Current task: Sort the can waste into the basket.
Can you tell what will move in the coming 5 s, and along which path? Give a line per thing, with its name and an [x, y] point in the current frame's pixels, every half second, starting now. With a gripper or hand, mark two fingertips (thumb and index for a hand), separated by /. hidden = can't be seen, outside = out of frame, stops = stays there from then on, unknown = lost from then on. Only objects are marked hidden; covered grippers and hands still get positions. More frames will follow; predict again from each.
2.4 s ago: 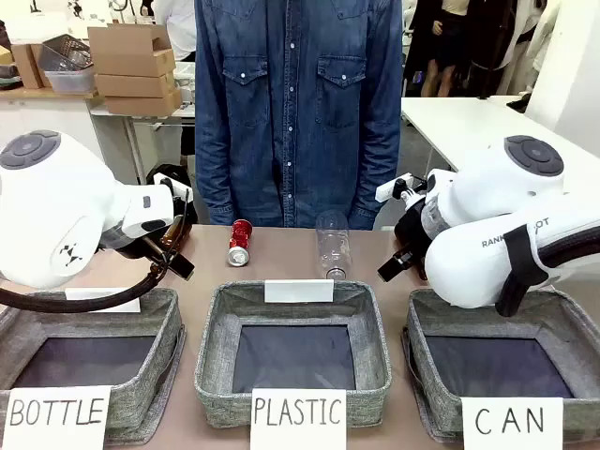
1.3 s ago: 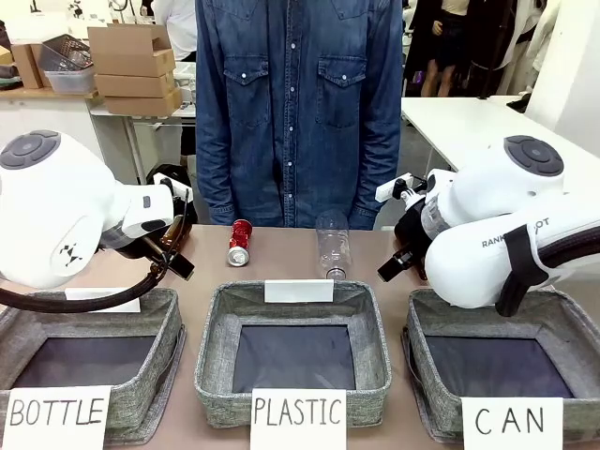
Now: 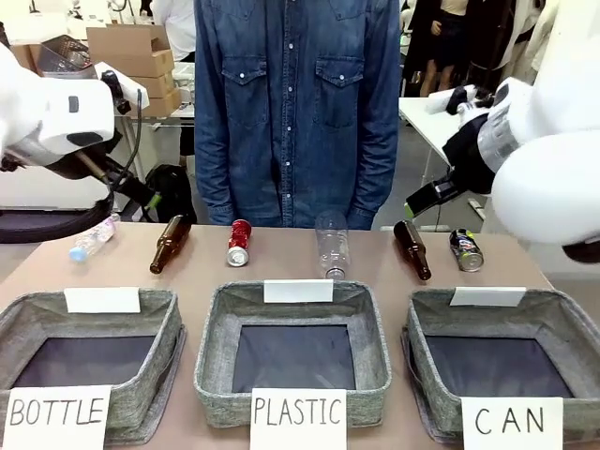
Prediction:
small plastic bottle with pink label: [96, 235] [96, 235] [96, 235] [96, 235] [96, 235] [96, 237] [157, 181] [233, 111] [292, 80] [286, 206] [280, 333]
hand on the left: outside outside outside [240, 219]/[231, 226] [145, 195]/[109, 191] [111, 231]/[74, 232] [161, 179]/[147, 193] [227, 101]/[239, 129] [282, 51]/[312, 88] [298, 112]/[312, 138] [314, 172]/[312, 189]
robot's left gripper: [155, 201]/[119, 174] [163, 180]/[153, 183] [70, 160]/[79, 191] [14, 152]/[16, 183] [27, 160]/[32, 192] [42, 157]/[37, 183] outside [48, 165]/[38, 192] [19, 144]/[13, 173] outside [24, 148]/[19, 176]
robot's right gripper: [447, 197]/[408, 211] [443, 219]/[425, 192] [493, 185]/[498, 132] [494, 190]/[498, 137] stops

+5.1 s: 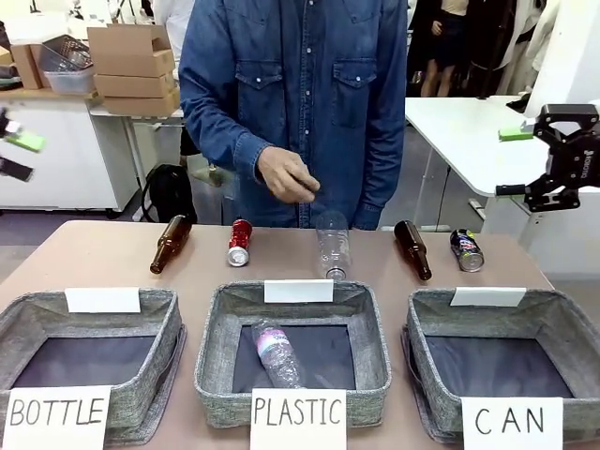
red can: [240, 242] [240, 242] [240, 242] [240, 242] [240, 242] [241, 242] [242, 242] [204, 213] [54, 182] hidden hidden
brown glass bottle: [412, 248] [412, 248] [412, 248] [412, 248] [412, 248] [412, 248] [387, 219] [295, 22] [296, 28] [260, 27] [125, 223]
hand on the left: [317, 185]/[312, 199] [238, 223]/[231, 232] outside outside outside outside outside [245, 223]/[236, 231] [283, 18]/[284, 50] [260, 12]/[276, 31] [140, 217]/[114, 243]
hand on the right: outside outside outside outside [367, 194]/[369, 202] [391, 237]/[414, 240] [378, 208]/[406, 223] [312, 30]/[297, 24] [313, 34]/[307, 46] [318, 141]/[325, 157] [347, 212]/[353, 220]
robot's left gripper: [35, 147]/[27, 174] [175, 174]/[146, 188] [234, 219]/[202, 226] [255, 247]/[226, 244] [252, 247]/[224, 242] [246, 249]/[243, 249] [251, 248]/[238, 246] [221, 224]/[208, 224] [73, 187]/[63, 190] outside outside

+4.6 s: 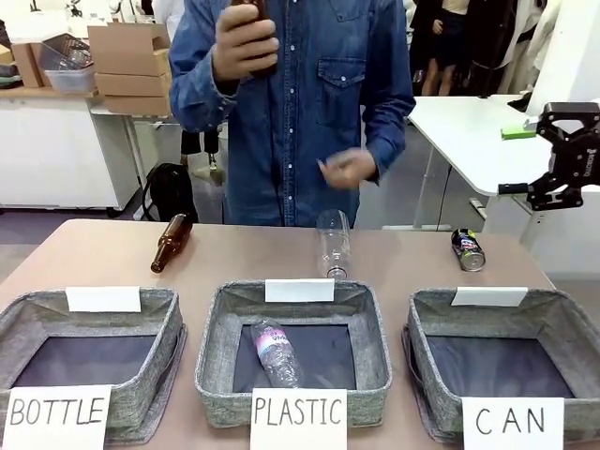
red can: hidden hidden hidden hidden [38, 177] [200, 187] [265, 186] [326, 230] [426, 267] [499, 277] [507, 302]
large clear plastic bottle: [333, 245] [333, 245] [333, 245] [333, 245] [333, 245] [333, 245] [333, 245] [333, 245] [334, 245] [328, 211] [300, 69]
brown glass bottle: [252, 26] [94, 273] [73, 362] [67, 362] stops
hand on the left: [256, 11]/[275, 27] [112, 268]/[74, 297] [85, 347]/[55, 382] [213, 212]/[210, 228] [227, 224]/[220, 234] outside outside outside outside outside outside
hand on the right: [319, 162]/[329, 179] [353, 225]/[359, 230] [350, 224]/[357, 229] outside outside outside outside [338, 188]/[346, 198] [329, 208]/[342, 219] [318, 203]/[333, 217] [324, 70]/[319, 85]
robot's left gripper: outside outside outside outside outside [211, 187]/[208, 193] [280, 184]/[266, 198] [306, 230]/[291, 230] [448, 270]/[435, 252] [505, 298]/[494, 278] [512, 309]/[490, 268]
robot's right gripper: [496, 190]/[500, 137] [496, 190]/[499, 136] [496, 190]/[499, 136] [496, 189]/[500, 136] outside outside outside stops

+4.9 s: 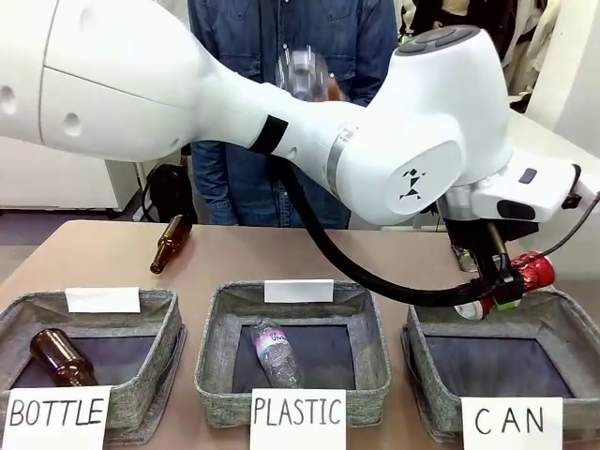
small plastic bottle with pink label: [278, 358] [278, 358] [278, 358] [278, 358] [278, 358] [277, 358] [268, 365] stops
red can: [505, 286] [513, 368] [518, 368] stops
large clear plastic bottle: [302, 77] [291, 36] [294, 34] hidden [309, 104] [318, 292] [311, 344] stops
hand on the right: [328, 80]/[319, 97] [307, 32]/[321, 37] [310, 32]/[324, 37] outside [333, 110]/[342, 115] [317, 284]/[354, 304] [319, 281]/[352, 317] [326, 234]/[337, 244] [332, 227]/[339, 232] outside outside
robot's left gripper: [513, 312]/[488, 266] [517, 304]/[492, 259] [507, 305]/[479, 260] [301, 280]/[297, 245] [62, 210]/[68, 222] [4, 179]/[20, 235] [20, 185]/[31, 234] stops
robot's right gripper: outside outside outside outside outside [533, 215]/[567, 164] [520, 203]/[554, 150] [521, 205]/[556, 151] [521, 205]/[556, 151] [472, 234]/[450, 209] [479, 230]/[438, 220]

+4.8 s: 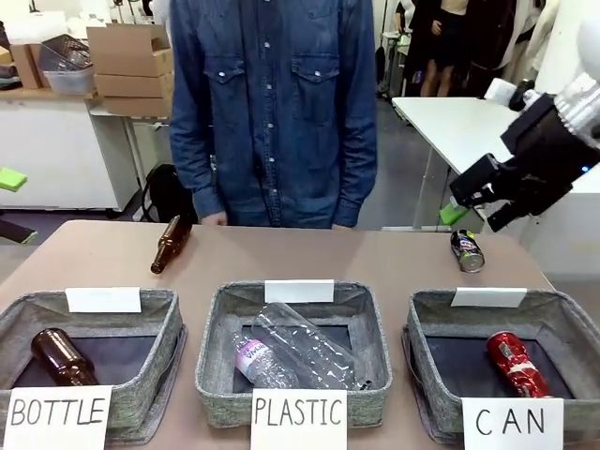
brown glass bottle: [172, 243] [172, 243] [232, 198] [276, 88] [285, 68] [220, 173] [112, 323] [106, 338] [100, 350] stops
black and lime soda can: [467, 250] [467, 250] [467, 250] [467, 250] [467, 250] [467, 250] [468, 250] [469, 249] [477, 246] [512, 236] [546, 252]
hand on the left: [224, 223]/[217, 232] [196, 240]/[173, 242] [242, 184]/[221, 213] [262, 87]/[271, 98] [266, 70]/[281, 77] [219, 153]/[223, 199] [130, 298]/[121, 328] [128, 294]/[103, 315] [127, 292]/[88, 304] outside outside
robot's right gripper: [489, 227]/[444, 218] [482, 230]/[439, 218] [514, 228]/[471, 212] [492, 250]/[453, 238] [489, 264]/[452, 251] [484, 261]/[453, 250] [477, 260]/[459, 254] [476, 261]/[461, 256] [478, 251]/[463, 246] [516, 227]/[496, 224] [548, 263]/[540, 271]

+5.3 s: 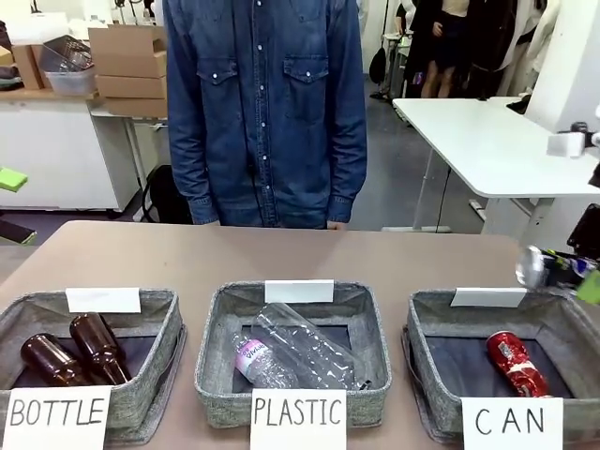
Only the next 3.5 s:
red can: [518, 368] [518, 368] [518, 369] [510, 370] [498, 368] stops
black and lime soda can: [565, 272] [574, 277] [528, 302] [465, 358] [467, 372] stops
robot's right gripper: [570, 285]/[581, 297] [575, 285]/[596, 300] [565, 264]/outside [561, 258]/outside [546, 262]/[584, 284] [516, 207]/[533, 159] [508, 198]/[516, 140] [510, 200]/[520, 146]

